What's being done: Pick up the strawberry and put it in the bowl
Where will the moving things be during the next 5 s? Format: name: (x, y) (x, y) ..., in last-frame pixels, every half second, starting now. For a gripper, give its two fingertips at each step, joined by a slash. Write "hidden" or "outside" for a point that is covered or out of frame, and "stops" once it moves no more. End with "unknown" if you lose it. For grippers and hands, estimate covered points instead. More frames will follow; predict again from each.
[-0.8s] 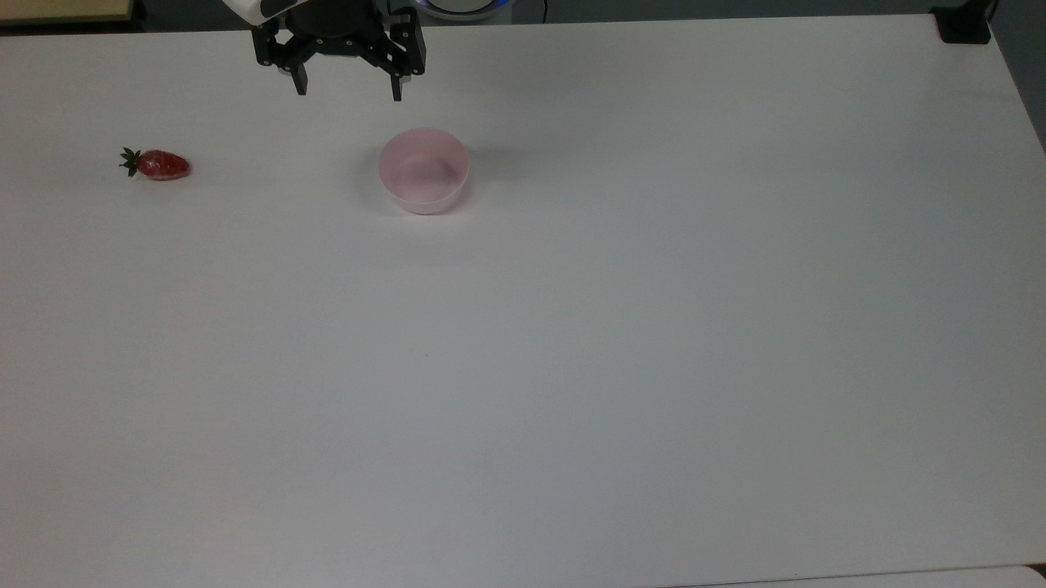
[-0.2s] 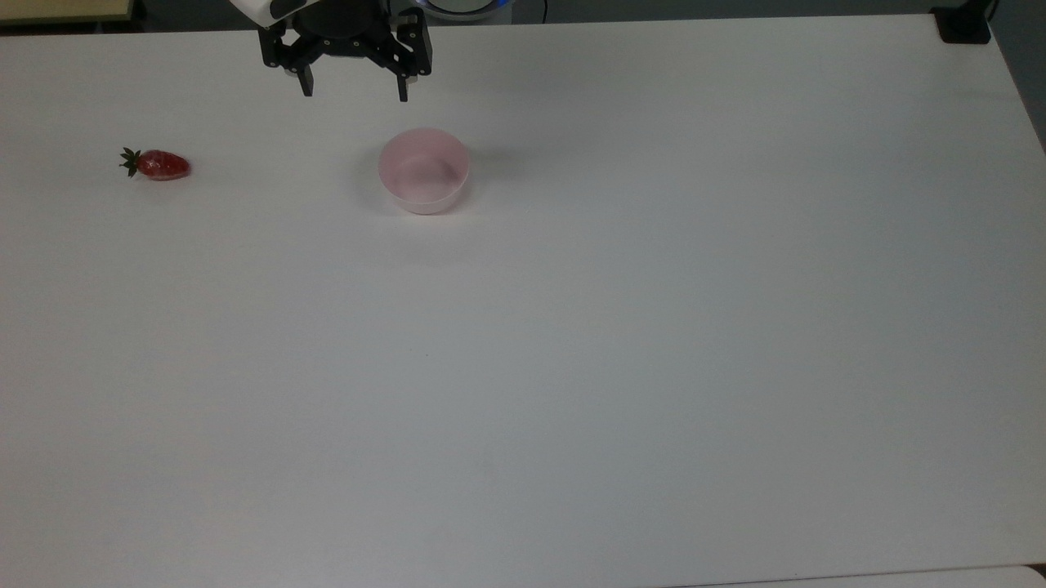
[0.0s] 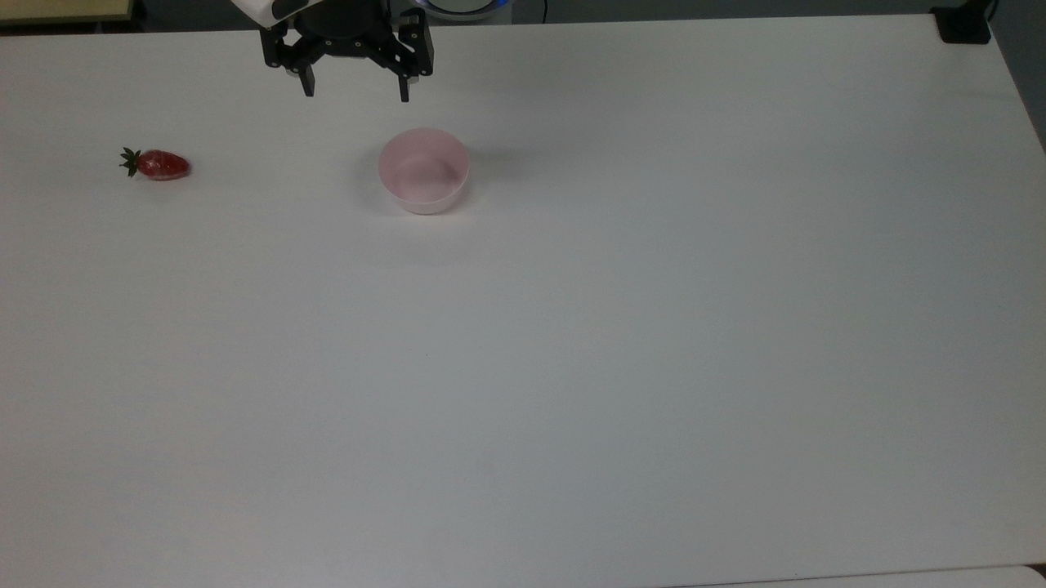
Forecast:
red strawberry: (159, 165) (159, 165) (159, 165) (159, 165) (159, 165) (158, 164) (149, 152) (165, 130) (295, 139) (415, 180) (413, 181)
gripper: (315, 90)/(401, 94) (273, 89)/(352, 116) (148, 95)/(201, 143) (121, 110)/(152, 160) (139, 129)/(165, 177) (146, 155)/(163, 185) (148, 161)/(160, 182) (119, 137)/(131, 156) (306, 151)/(311, 153) (407, 153)/(413, 154) (403, 155)/(412, 156)

